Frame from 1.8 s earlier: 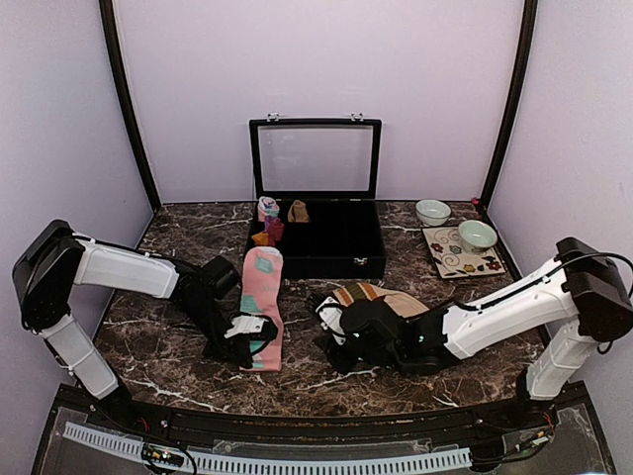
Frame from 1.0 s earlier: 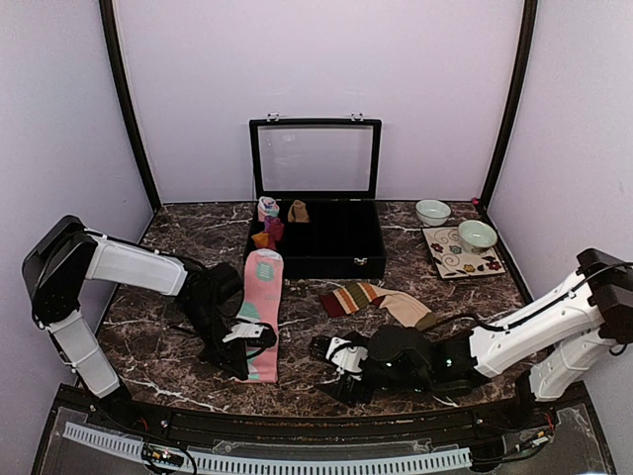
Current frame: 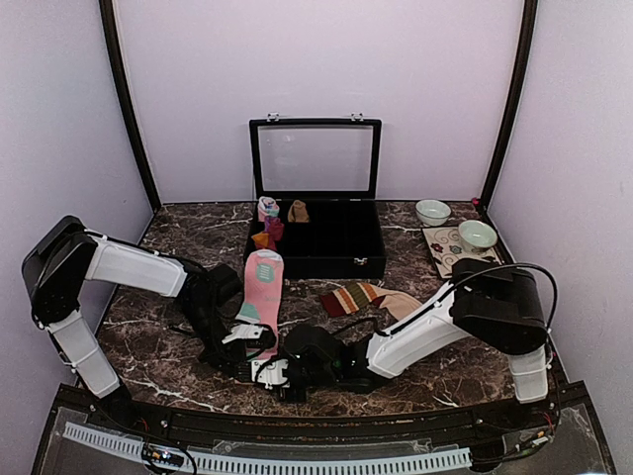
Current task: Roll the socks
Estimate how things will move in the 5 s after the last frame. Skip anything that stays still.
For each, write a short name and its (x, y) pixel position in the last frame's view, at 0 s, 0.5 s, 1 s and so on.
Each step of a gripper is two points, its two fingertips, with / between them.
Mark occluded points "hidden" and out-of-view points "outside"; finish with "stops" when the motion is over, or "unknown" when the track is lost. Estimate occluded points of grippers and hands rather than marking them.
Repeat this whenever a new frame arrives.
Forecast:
pink sock with teal patches: (260, 315) (260, 316) (259, 328) (263, 327) (266, 327) (267, 328) (267, 328) (268, 328) (270, 328) (273, 329) (273, 332)
left gripper: (242, 380)/(247, 376) (228, 385)/(239, 374) (219, 377)/(230, 366) (220, 382)/(235, 368) (229, 385)/(244, 371) (236, 385)/(250, 372) (240, 385)/(252, 373) (239, 388)/(253, 374) (243, 385)/(255, 374) (249, 383)/(255, 375) (248, 387)/(253, 382)
right gripper: (268, 393)/(262, 384) (263, 387)/(259, 382) (251, 388)/(248, 383) (254, 377)/(251, 372) (256, 378)/(253, 373) (256, 380)/(253, 375) (256, 380)/(253, 375) (256, 380)/(253, 375) (258, 380)/(255, 375) (279, 384)/(274, 377) (304, 391)/(295, 383)

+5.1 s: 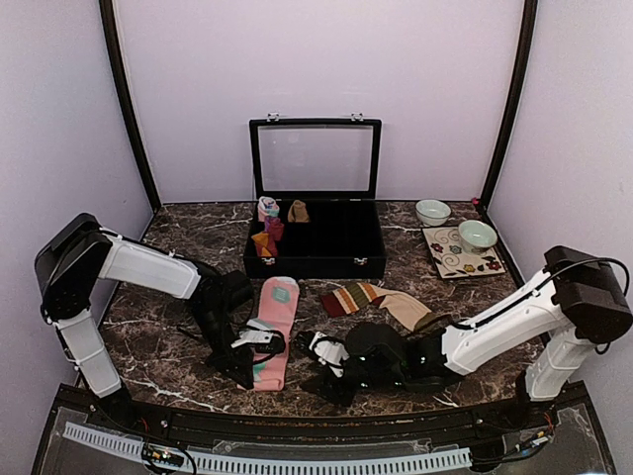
left gripper: (247, 389)/(252, 385) (247, 385)/(251, 382) (246, 384)/(251, 381) (245, 389)/(251, 386) (245, 389)/(251, 386) (245, 389)/(251, 386) (245, 389)/(251, 386) (245, 389)/(251, 386) (231, 381)/(240, 376) (222, 376)/(233, 368) (237, 384)/(248, 371)
right gripper: (312, 394)/(301, 385) (280, 403)/(271, 393) (270, 404)/(262, 395) (273, 400)/(267, 392) (269, 401)/(263, 393) (260, 398)/(254, 391) (262, 400)/(256, 392) (263, 399)/(257, 392) stops

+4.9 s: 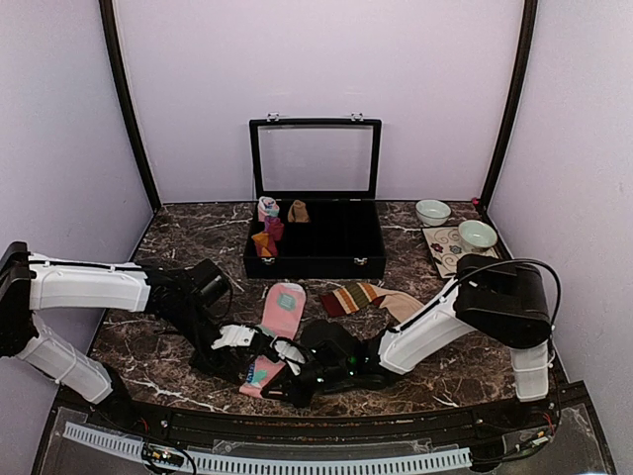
pink sock with teal patches: (275, 338) (278, 336) (280, 333) (283, 331) (284, 329) (285, 329) (288, 330) (289, 331) stops
left gripper: (235, 384)/(246, 371) (241, 384)/(253, 372) (246, 385)/(259, 373) (251, 385)/(266, 374) (255, 382)/(264, 375) (259, 384)/(264, 378) (265, 385)/(271, 380) stops
right gripper: (264, 397)/(261, 391) (267, 392)/(264, 386) (270, 386)/(266, 381) (273, 381)/(269, 376) (287, 379)/(282, 373) (321, 378)/(313, 368) (325, 398)/(315, 387) (298, 411)/(289, 401) (282, 400)/(275, 391) (288, 401)/(281, 392) (289, 399)/(284, 391)

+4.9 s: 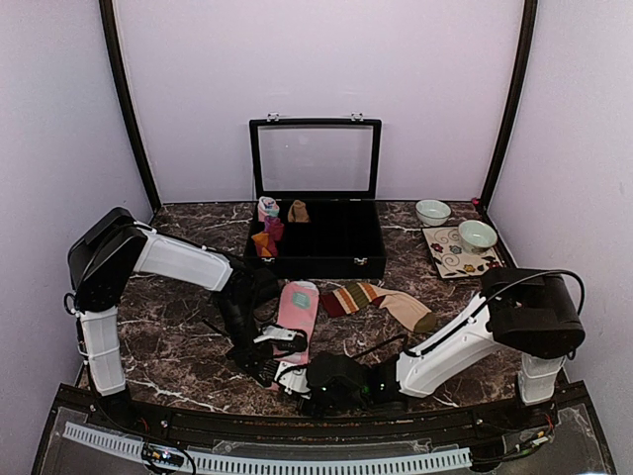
left gripper: (266, 387)/(272, 382) (247, 376)/(257, 364) (248, 376)/(258, 361) (260, 384)/(271, 370) (263, 385)/(274, 372) (264, 385)/(275, 371) (266, 387)/(277, 374) (270, 389)/(279, 377) (272, 387)/(281, 377) stops
right gripper: (290, 400)/(284, 392) (286, 391)/(282, 386) (284, 387)/(281, 382) (285, 386)/(282, 381) (285, 386)/(282, 381) (285, 386)/(282, 381) (285, 386)/(282, 381) (285, 386)/(282, 381) (285, 386)/(282, 381) (299, 388)/(294, 380) (315, 388)/(308, 379)

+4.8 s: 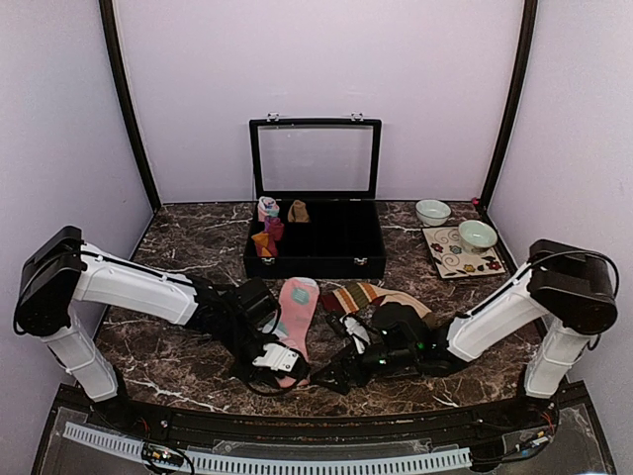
left gripper: (276, 388)/(282, 382) (276, 386)/(282, 381) (275, 384)/(282, 379) (275, 382)/(282, 378) (267, 384)/(274, 380) (262, 387)/(268, 383) stops
right gripper: (316, 386)/(310, 377) (313, 393)/(305, 384) (309, 401)/(300, 391) (305, 408)/(296, 399) (295, 400)/(287, 391) (293, 398)/(286, 389) (293, 400)/(286, 391) (296, 406)/(288, 396) (303, 409)/(294, 400) (292, 412)/(284, 403) (291, 412)/(283, 403)

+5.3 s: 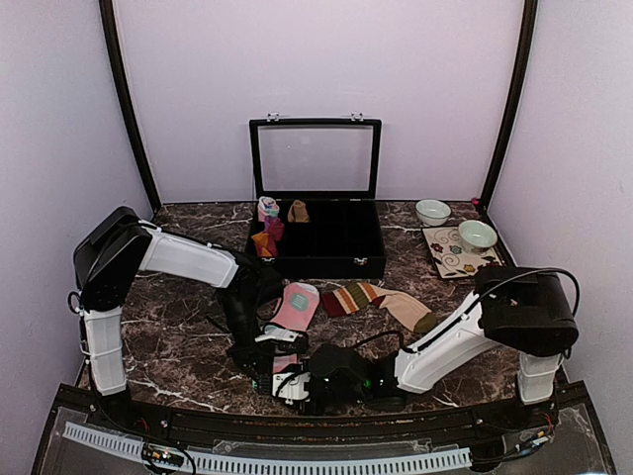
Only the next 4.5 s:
left gripper: (262, 387)/(268, 383) (261, 387)/(268, 383) (244, 390)/(252, 383) (231, 383)/(245, 370) (241, 388)/(253, 375) (250, 390)/(261, 376) (254, 385)/(265, 371) (256, 383)/(267, 369) (259, 384)/(270, 372) (262, 386)/(273, 376)
right gripper: (291, 409)/(283, 400) (291, 405)/(283, 396) (286, 400)/(280, 392) (282, 396)/(277, 389) (277, 390)/(274, 384) (274, 386)/(271, 381) (273, 385)/(270, 380) stops

